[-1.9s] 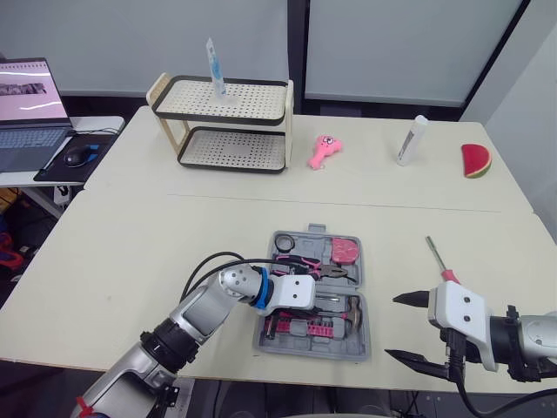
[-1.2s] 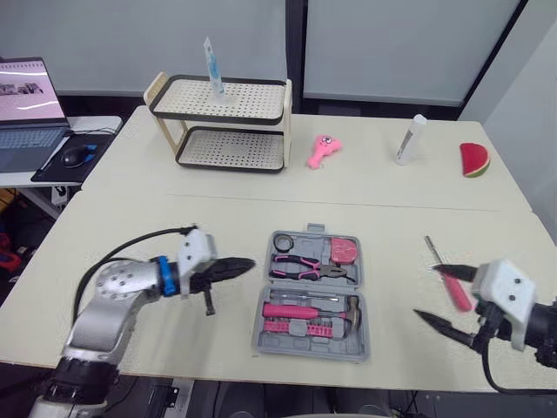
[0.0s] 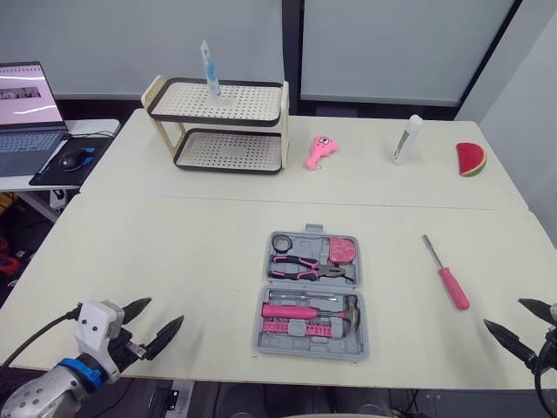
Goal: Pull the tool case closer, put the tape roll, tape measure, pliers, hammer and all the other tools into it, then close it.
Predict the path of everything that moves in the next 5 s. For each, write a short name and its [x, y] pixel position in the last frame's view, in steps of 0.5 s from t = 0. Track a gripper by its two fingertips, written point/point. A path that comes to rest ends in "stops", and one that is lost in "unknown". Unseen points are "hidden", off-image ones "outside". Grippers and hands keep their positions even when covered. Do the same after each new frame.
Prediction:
pink-handled screwdriver: [448, 277] [448, 277] [448, 277] [447, 276] [447, 276] [414, 291] [402, 300] stops
left gripper: [151, 298]/[184, 316] [224, 268]/[238, 311] [291, 241]/[292, 299] [299, 249]/[297, 307] [300, 259]/[295, 315] [284, 276]/[274, 331] [282, 278]/[272, 335] [281, 280]/[272, 337] [281, 282]/[272, 341] [290, 282]/[283, 341] [292, 289]/[285, 347]
right gripper: [518, 300]/[483, 320] [480, 275]/[453, 300] [460, 275]/[438, 282] [454, 274]/[439, 279] [451, 274]/[441, 279] [418, 289]/[408, 293] [410, 293]/[397, 299] [417, 277]/[397, 292] [407, 264]/[406, 301] [416, 290]/[388, 286] [402, 292]/[389, 293]

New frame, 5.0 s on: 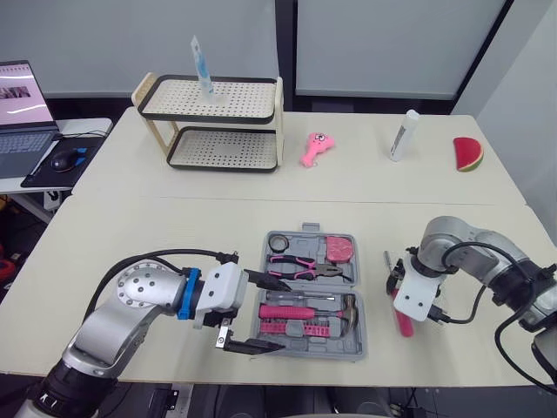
pink-handled screwdriver: [399, 300] [416, 305] [419, 309] [410, 292] [409, 290] [411, 287] [412, 283] [414, 280] [368, 305] [321, 330] [302, 341]
left gripper: [292, 289]/[285, 347] [289, 289]/[284, 346] [303, 275]/[296, 330] [309, 269]/[303, 326] [308, 274]/[301, 328] [299, 270]/[293, 324] [289, 265]/[284, 318] [279, 259]/[275, 312] [254, 285]/[244, 342] [229, 312]/[213, 372] [220, 320]/[202, 381]
right gripper: [402, 292]/[389, 293] [420, 299]/[410, 300] [419, 306]/[414, 312] [411, 287]/[404, 291] [414, 277]/[392, 285] [414, 275]/[394, 283] [413, 275]/[399, 281] [413, 274]/[405, 280] [370, 300]/[364, 307] [327, 326]/[324, 335] [306, 333]/[302, 350]

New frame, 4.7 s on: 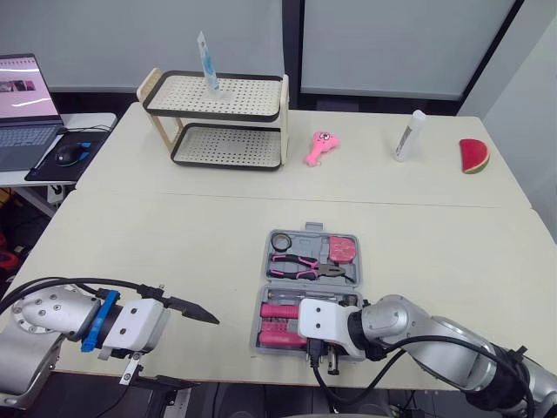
pink-handled screwdriver: [302, 341] [302, 342] [302, 343] [302, 343] [302, 343] [302, 343] [302, 343] [302, 349] [303, 371] stops
grey tool case: [312, 296] [312, 296] [312, 296] [312, 296] [312, 296] [312, 296] [308, 296] [308, 300] [311, 318] stops
black tape roll: [282, 243] [282, 243] [282, 243] [282, 243] [282, 243] [282, 243] [278, 243] [277, 247] [277, 260] stops
pink tape measure: [342, 250] [342, 250] [342, 250] [342, 250] [342, 250] [342, 250] [338, 249] [338, 253] [341, 266] stops
pink and black pliers: [306, 268] [306, 268] [306, 268] [306, 268] [306, 268] [306, 268] [302, 268] [302, 273] [304, 288] stops
pink-handled hammer: [314, 313] [314, 313] [314, 313] [314, 313] [314, 313] [314, 313] [311, 313] [311, 318] [312, 337] stops
clear tester screwdriver: [303, 297] [303, 297] [303, 297] [303, 297] [303, 297] [303, 297] [298, 297] [298, 301] [300, 319] stops
left gripper: [219, 323]/[200, 384] [221, 318]/[203, 379] [222, 307]/[209, 362] [224, 285]/[221, 327] [225, 263]/[232, 293] [248, 282]/[247, 286] [262, 281]/[261, 285] [265, 286]/[264, 289] [265, 302]/[264, 305] stops
right gripper: [310, 336]/[308, 347] [303, 331]/[298, 352] [309, 323]/[302, 347] [331, 313]/[329, 328] [354, 303]/[355, 308] [369, 290]/[369, 293] [352, 286]/[352, 289] [351, 289]/[351, 293] [354, 307]/[354, 311] stops

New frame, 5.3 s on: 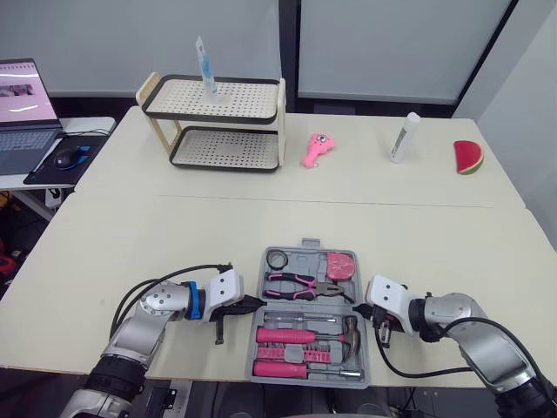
grey tool case: [310, 319] [310, 319] [310, 319] [313, 319] [313, 319] [312, 319] [308, 319] [303, 318] [297, 317] stops
black tape roll: [278, 259] [278, 259] [278, 259] [280, 259] [280, 259] [279, 260] [274, 261] [264, 261] [252, 262] [247, 267] [245, 273]
pink tape measure: [340, 266] [340, 266] [340, 266] [344, 267] [344, 267] [342, 267] [338, 266] [330, 261] [323, 258] [321, 260] [322, 264]
pink and black pliers: [303, 287] [303, 287] [303, 287] [306, 288] [306, 288] [305, 289] [301, 289] [293, 288] [286, 289] [282, 290] [279, 292]
clear tester screwdriver: [299, 318] [299, 318] [299, 318] [303, 319] [303, 319] [302, 319] [298, 320] [293, 320] [288, 321] stops
left gripper: [265, 301]/[264, 305] [262, 300]/[260, 304] [285, 343]/[280, 349] [296, 351]/[293, 356] [298, 353]/[296, 358] [298, 355]/[296, 360] [297, 357]/[295, 362] [294, 358]/[292, 364] [291, 360]/[289, 365] [290, 360]/[288, 366] [283, 357]/[281, 362]
right gripper: [352, 307]/[352, 310] [357, 307]/[358, 311] [376, 310]/[376, 313] [374, 306]/[374, 309] [377, 291]/[368, 295] [367, 266]/[351, 268] [345, 269]/[331, 262] [340, 262]/[320, 259] [332, 249]/[314, 260] [328, 246]/[312, 261] [325, 245]/[311, 268]

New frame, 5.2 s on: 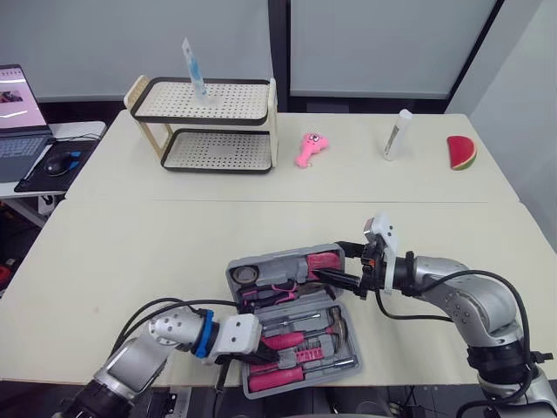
grey tool case: [293, 320] [295, 331] [303, 344] [305, 346] [307, 344] [312, 342] [316, 341] [315, 341] [315, 341] [316, 343] [317, 346]
pink tape measure: [324, 266] [331, 285] hidden hidden hidden hidden hidden hidden hidden hidden hidden
left gripper: [279, 355]/[278, 360] [228, 346]/[226, 350] [213, 345]/[211, 350] [217, 344]/[216, 348] [233, 338]/[231, 342] [249, 330]/[247, 335] [262, 326]/[260, 331] [251, 329]/[249, 334] [245, 328]/[244, 332] [259, 337]/[257, 342] [259, 343]/[258, 347]
right gripper: [325, 245]/[312, 273] [317, 256]/[303, 295] [358, 296]/[353, 346] [385, 303]/[382, 346] [387, 313]/[385, 343] [381, 331]/[379, 351] [375, 346]/[374, 357] [379, 350]/[379, 358] [381, 352]/[380, 357] [375, 347]/[374, 353] [375, 347]/[374, 353]

